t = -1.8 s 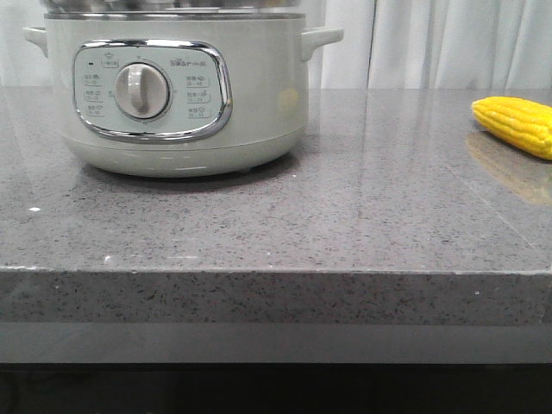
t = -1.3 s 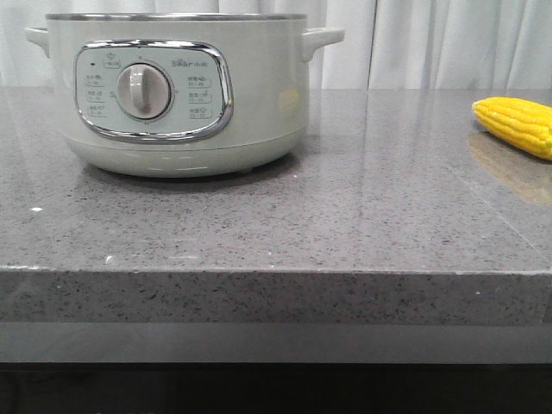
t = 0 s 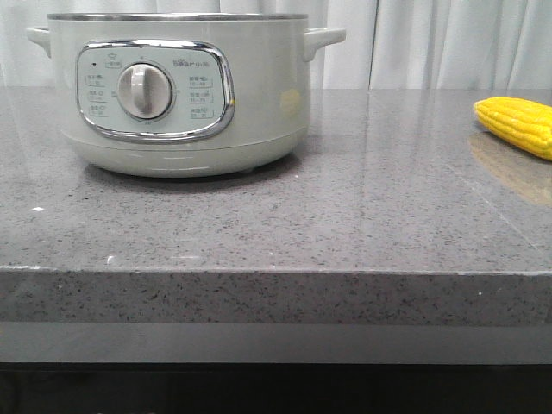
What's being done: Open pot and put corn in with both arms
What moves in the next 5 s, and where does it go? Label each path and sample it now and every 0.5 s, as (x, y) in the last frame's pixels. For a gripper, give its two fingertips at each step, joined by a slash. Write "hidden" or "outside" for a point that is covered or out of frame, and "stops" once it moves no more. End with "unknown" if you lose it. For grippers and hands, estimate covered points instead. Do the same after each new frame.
yellow corn cob: (520, 127) (520, 127) (520, 127) (511, 85) (502, 43) hidden hidden hidden (188, 17) hidden hidden
robot's right gripper: outside outside (516, 99)/outside (507, 134)/(547, 135) (498, 81)/(534, 83) outside outside outside/(225, 6) (191, 45)/(227, 49) (184, 47)/(235, 52) outside

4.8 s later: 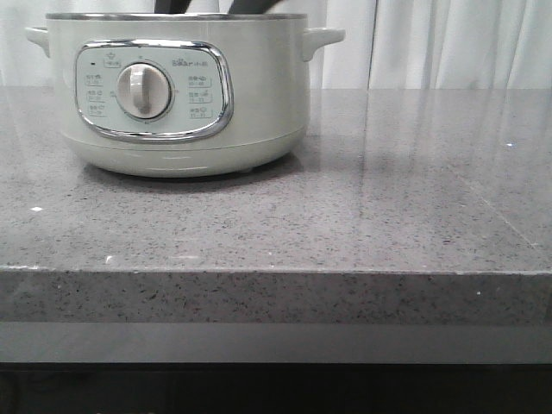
robot's right gripper: (188, 7)/(241, 15) outside outside outside stops

